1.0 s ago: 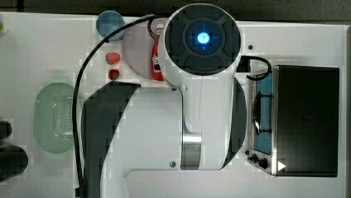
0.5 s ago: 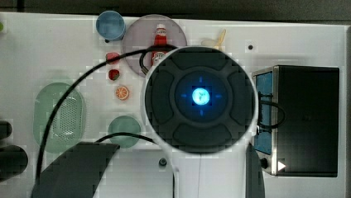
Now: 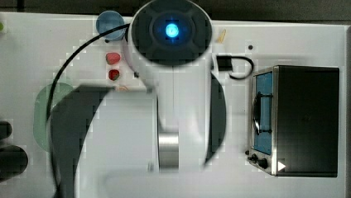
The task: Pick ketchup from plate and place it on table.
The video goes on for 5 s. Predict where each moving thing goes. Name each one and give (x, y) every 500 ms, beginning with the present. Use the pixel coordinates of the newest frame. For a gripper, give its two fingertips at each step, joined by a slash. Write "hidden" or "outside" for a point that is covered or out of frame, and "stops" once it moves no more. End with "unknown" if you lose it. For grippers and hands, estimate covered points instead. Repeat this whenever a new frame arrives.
red ketchup bottle: hidden hidden hidden hidden (159, 51) (165, 45) (175, 35) (190, 48) (203, 88) (198, 104) (189, 105)
gripper: (185, 98)/(155, 75) (182, 87)/(156, 77) (181, 74)/(158, 70) (174, 66)/(151, 64) (168, 64)/(151, 64) (167, 62)/(152, 61) (177, 57)/(159, 56) (196, 75)/(172, 68) (212, 117)/(194, 109) (203, 123)/(187, 116) (199, 122)/(178, 115)

